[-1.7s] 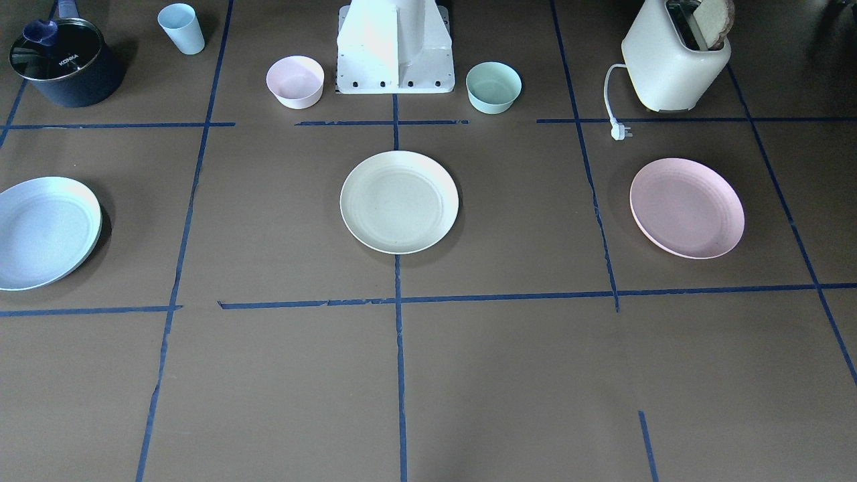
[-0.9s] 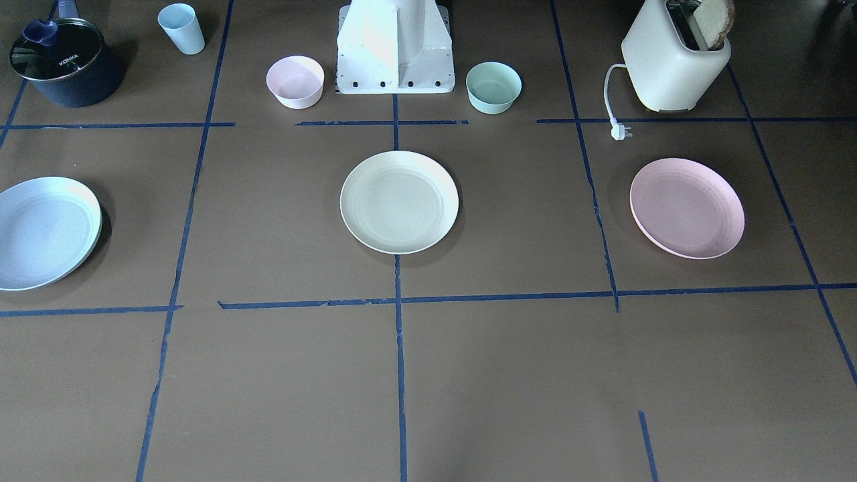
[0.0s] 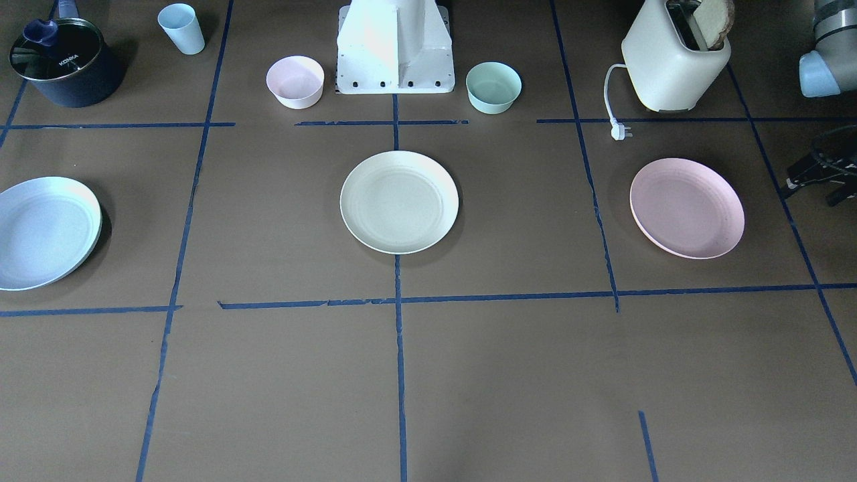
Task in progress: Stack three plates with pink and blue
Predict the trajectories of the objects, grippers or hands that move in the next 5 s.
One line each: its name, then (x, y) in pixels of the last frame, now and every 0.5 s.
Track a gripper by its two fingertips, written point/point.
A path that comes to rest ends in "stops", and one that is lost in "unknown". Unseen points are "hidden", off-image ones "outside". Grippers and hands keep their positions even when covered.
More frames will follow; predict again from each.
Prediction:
pink plate: (687, 208) (681, 208) (675, 208) (622, 215) (550, 225) (472, 213) (392, 191) (394, 195) stops
robot's left gripper: (822, 204)/(780, 197) (753, 218)/(718, 213) (730, 218)/(708, 216) (695, 211)/(693, 211) (623, 226)/(622, 226) (479, 198)/(477, 197) (443, 183)/(441, 183) (466, 188)/(445, 187) (592, 217)/(548, 208) (813, 205)/(765, 190) outside/(852, 134)

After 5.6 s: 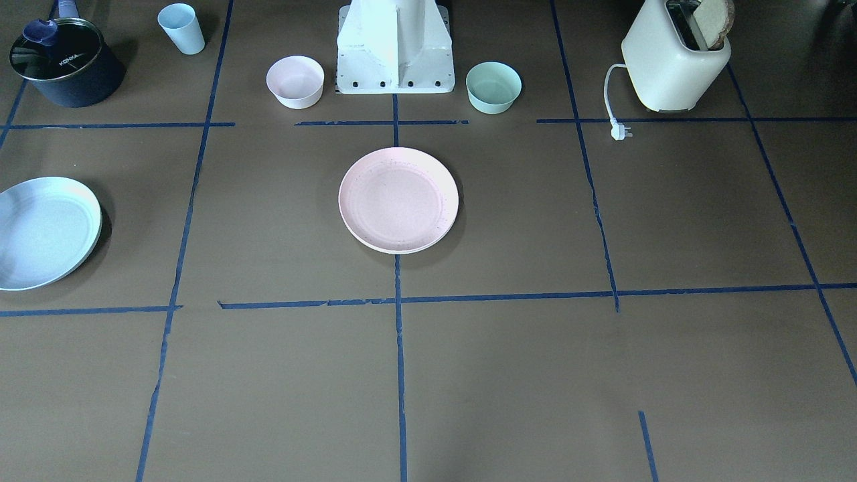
light blue plate: (37, 233) (37, 233) (52, 233) (77, 234) (136, 231) (278, 221) (360, 210) (397, 198) stops
robot's left gripper: outside/(854, 122) outside/(855, 121) outside/(855, 121) outside/(855, 121) outside/(855, 122) outside/(855, 123) outside/(855, 123) outside/(855, 124) outside/(856, 125) outside outside
robot's right gripper: outside outside (5, 229)/outside (16, 225)/(12, 226) (79, 235)/(76, 235) (231, 223)/(229, 223) (335, 194)/(333, 194) (354, 185)/(350, 185) (339, 195)/(306, 195) (214, 236)/(161, 241) (3, 249)/outside

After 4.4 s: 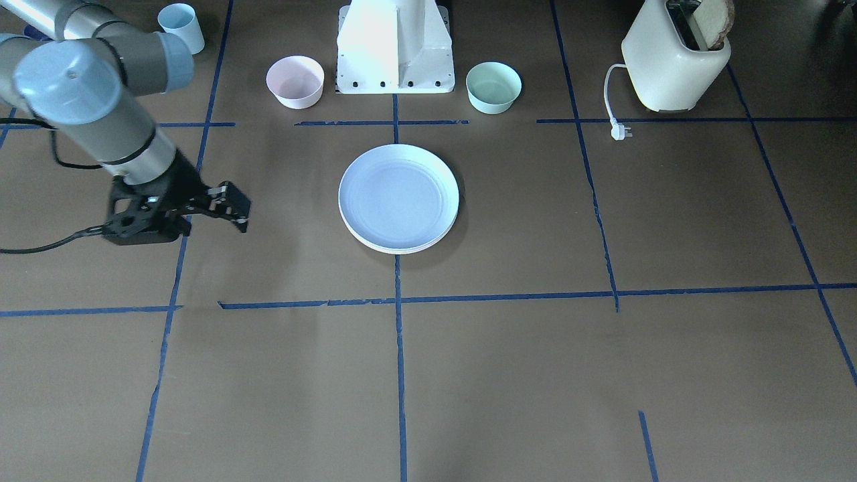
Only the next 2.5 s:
robot's right gripper: (243, 229)/(192, 233) (32, 252)/outside outside outside stops

